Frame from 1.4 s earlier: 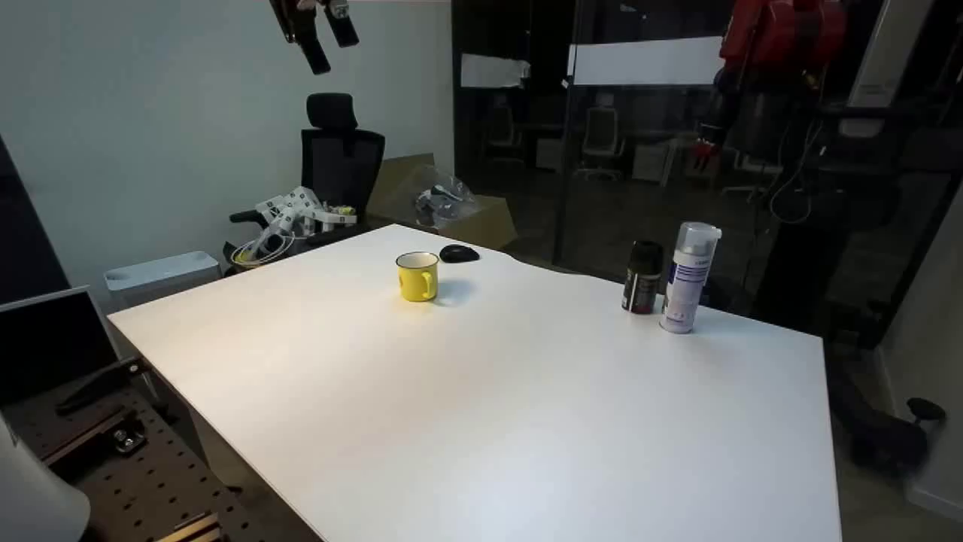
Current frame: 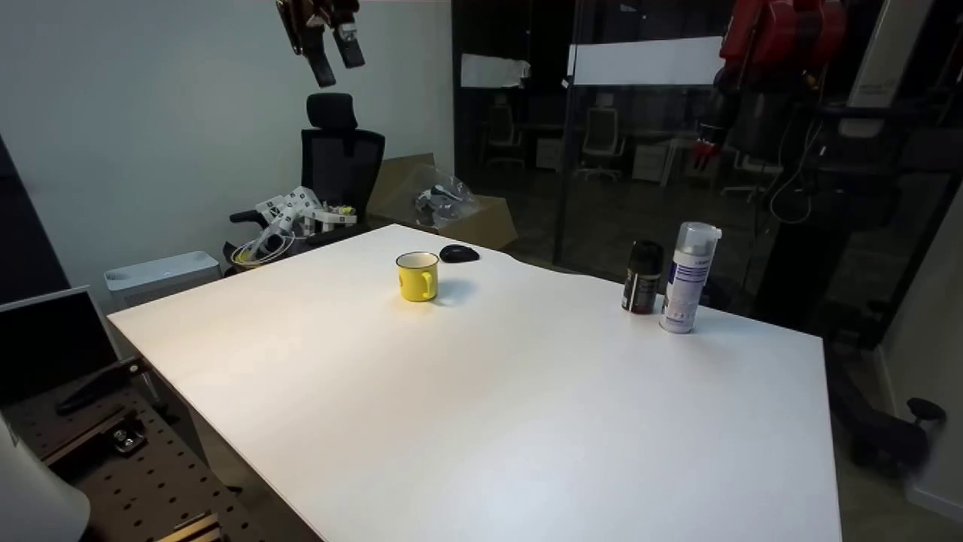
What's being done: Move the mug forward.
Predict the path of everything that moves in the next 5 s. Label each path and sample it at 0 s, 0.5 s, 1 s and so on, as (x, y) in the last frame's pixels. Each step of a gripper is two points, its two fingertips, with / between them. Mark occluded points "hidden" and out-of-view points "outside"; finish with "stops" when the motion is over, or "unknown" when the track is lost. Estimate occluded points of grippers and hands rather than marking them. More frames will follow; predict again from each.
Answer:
gripper: (356, 65)/(331, 82) (381, 122)/(338, 125) (386, 133)/(344, 135) (428, 175)/(393, 178) (430, 190)/(396, 190) (429, 217)/(396, 211) (437, 227)/(403, 221) (446, 238)/(412, 232) (450, 258)/(416, 250) (458, 272)/(425, 264) (457, 276)/(433, 270)

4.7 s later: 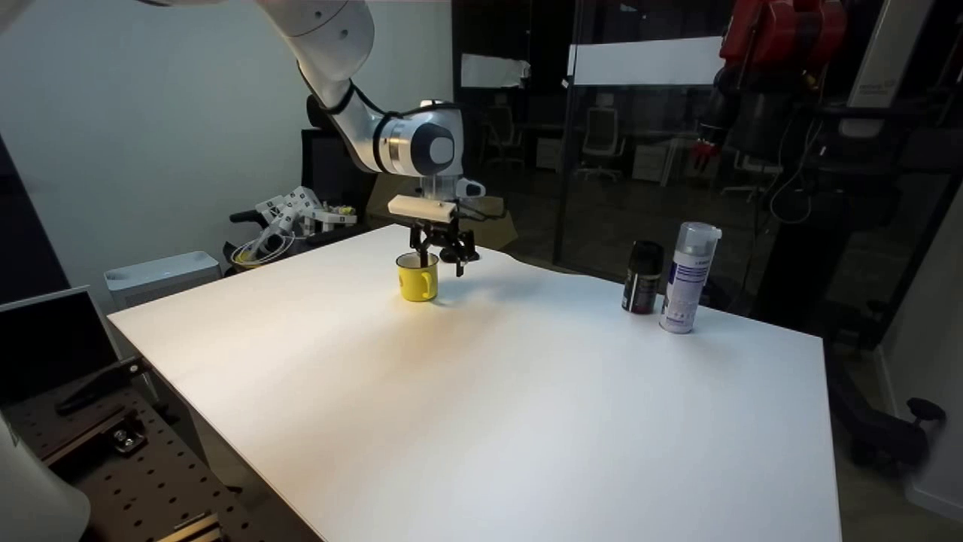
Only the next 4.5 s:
yellow mug: (418, 277) (420, 276) (423, 274) (423, 274) (421, 276) (405, 292) (394, 305) stops
gripper: (459, 274)/(427, 266) (454, 275)/(435, 271) (443, 272)/(439, 271) (442, 272)/(438, 271) (441, 272)/(438, 272) (428, 288)/(424, 287) (415, 305)/(411, 304) (414, 308)/(410, 306) (415, 325)/(395, 316) (431, 315)/(397, 301)

